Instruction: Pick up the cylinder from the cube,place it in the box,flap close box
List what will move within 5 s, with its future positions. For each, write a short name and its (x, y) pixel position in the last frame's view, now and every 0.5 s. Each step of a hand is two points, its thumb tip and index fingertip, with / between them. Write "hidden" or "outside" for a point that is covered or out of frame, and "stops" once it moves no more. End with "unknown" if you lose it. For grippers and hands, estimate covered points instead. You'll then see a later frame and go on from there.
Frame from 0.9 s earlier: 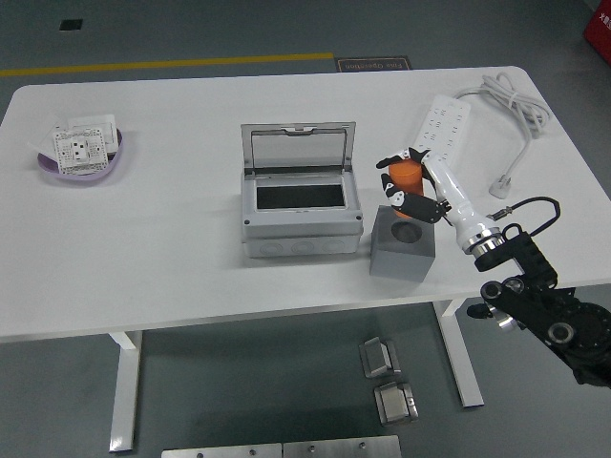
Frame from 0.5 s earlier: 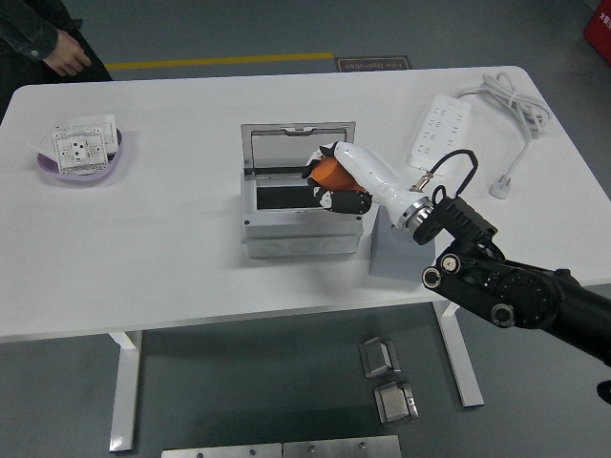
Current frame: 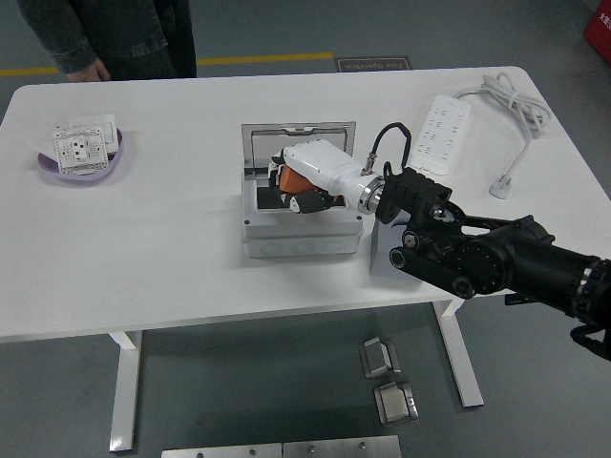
orange cylinder: (307, 184) (314, 182) (302, 186) (294, 204) stops
transparent hinged box lid: (298, 147) (298, 147) (298, 147) (298, 147) (298, 147) (298, 147) (299, 154) (301, 187) stops
white and black robot hand: (284, 199)/(271, 183) (290, 196)/(280, 179) (277, 192)/(253, 148) (285, 193)/(266, 126) (263, 138)/(250, 65) (285, 150)/(282, 87) (303, 172)/(298, 111) (300, 219)/(288, 155) (333, 208)/(325, 143) (446, 167)/(449, 108) (603, 157)/(559, 120)
human hand on the left: (109, 78)/(99, 87) (139, 76)/(128, 83) outside (195, 48)/(194, 55) (190, 65)/(182, 71) (189, 63)/(184, 69) (190, 61)/(187, 68) (190, 60)/(188, 68) (174, 49)/(171, 55) (88, 34)/(87, 42) outside
human hand on the right: outside (277, 71)/(282, 79) (285, 127)/(292, 136) (285, 128)/(292, 160) (286, 130)/(292, 161) (287, 130)/(293, 162) (287, 128)/(292, 157) (285, 127)/(292, 160) (286, 130)/(293, 162) (233, 94)/(236, 105) outside

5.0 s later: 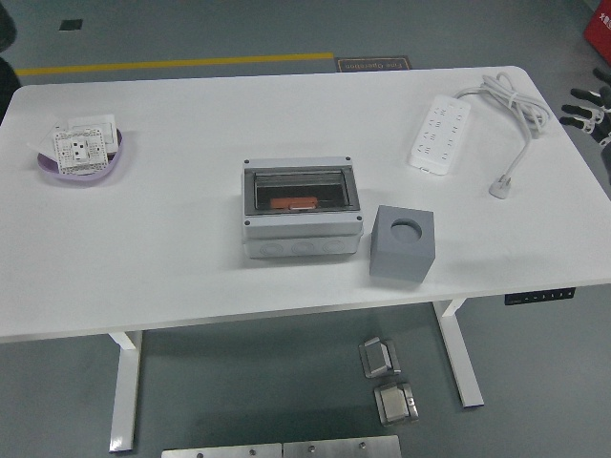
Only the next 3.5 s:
robot's right hand: (601, 81) outside outside outside outside outside outside outside

